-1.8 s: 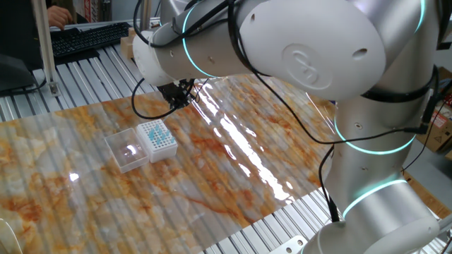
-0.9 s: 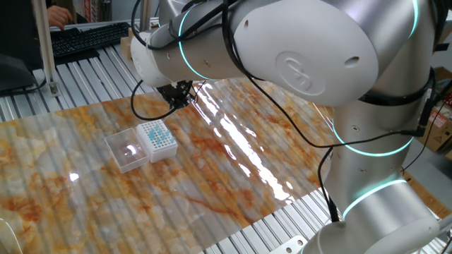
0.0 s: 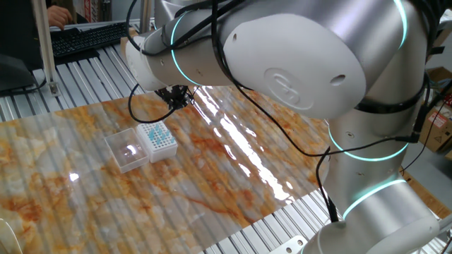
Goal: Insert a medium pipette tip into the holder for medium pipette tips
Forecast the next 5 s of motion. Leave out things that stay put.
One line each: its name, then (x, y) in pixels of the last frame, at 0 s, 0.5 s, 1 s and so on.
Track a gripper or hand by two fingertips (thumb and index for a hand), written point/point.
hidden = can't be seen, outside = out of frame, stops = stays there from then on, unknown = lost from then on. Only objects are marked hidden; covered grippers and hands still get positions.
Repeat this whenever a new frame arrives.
blue pipette tip: (171, 111) (169, 112) (169, 113) (167, 115) (166, 117) (164, 118) (162, 119) (160, 120) (158, 121) stops

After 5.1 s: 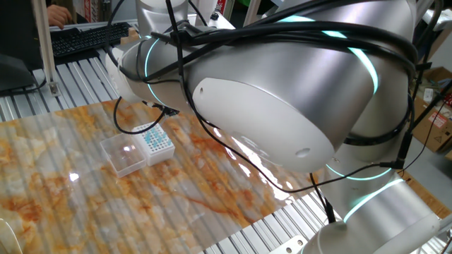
blue pipette tip: (157, 122) (157, 122) (159, 121) (161, 120) (163, 119) stops

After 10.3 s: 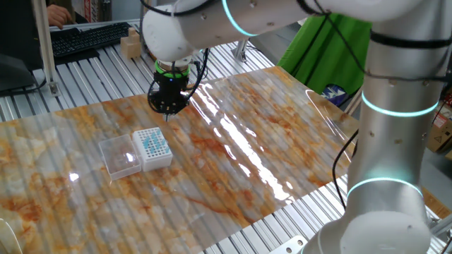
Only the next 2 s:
blue pipette tip: (167, 119) (171, 116) (177, 114) (181, 113) (183, 113)
human hand: (70, 16)/(63, 28) (69, 16)/(63, 27) (69, 16)/(63, 26) (81, 19)/(80, 22) (105, 27)/(113, 18)
gripper: (167, 119)/(167, 119) (171, 118)/(171, 118) (176, 116)/(176, 116) (180, 115)/(180, 115) (182, 115)/(182, 115)

